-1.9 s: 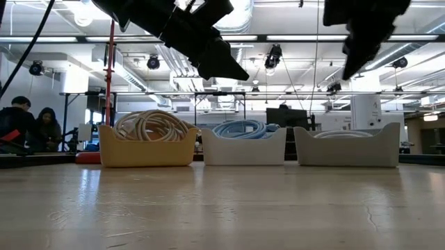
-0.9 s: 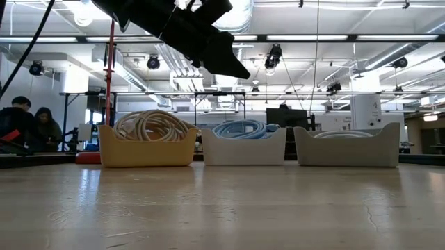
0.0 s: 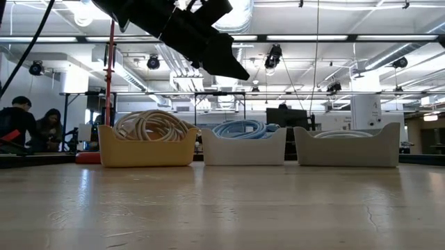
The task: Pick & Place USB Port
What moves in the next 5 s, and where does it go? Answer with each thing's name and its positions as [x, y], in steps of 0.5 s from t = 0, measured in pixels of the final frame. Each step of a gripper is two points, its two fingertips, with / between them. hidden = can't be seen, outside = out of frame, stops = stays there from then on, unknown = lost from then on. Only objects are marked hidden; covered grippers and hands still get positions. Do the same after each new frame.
coiled white cable: hidden hidden [341, 99] [348, 128] [351, 135] stops
robot's left gripper: [235, 72]/[241, 74] [236, 69]/[243, 71] [236, 69]/[243, 71] [236, 69]/[243, 71] [236, 68]/[243, 71] [209, 41]/[213, 41] [168, 20]/[171, 17] [145, 35]/[148, 30] [129, 41]/[130, 35] [122, 43]/[122, 38] [116, 48]/[114, 42]
robot's right gripper: outside [369, 60]/[368, 58] [345, 81]/[345, 79] [356, 114]/[358, 110] [346, 111]/[350, 104] [314, 79]/[316, 75] [309, 56]/[308, 56] [303, 20]/[301, 23] [327, 40]/[325, 43] [342, 47]/[339, 50] [349, 56]/[346, 59]

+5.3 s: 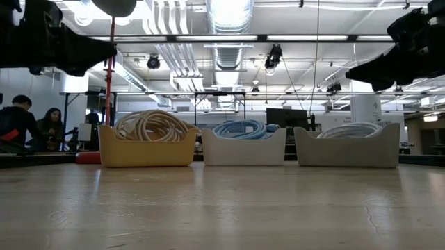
robot's left gripper: [116, 55]/[113, 50] [115, 70]/[113, 66] stops

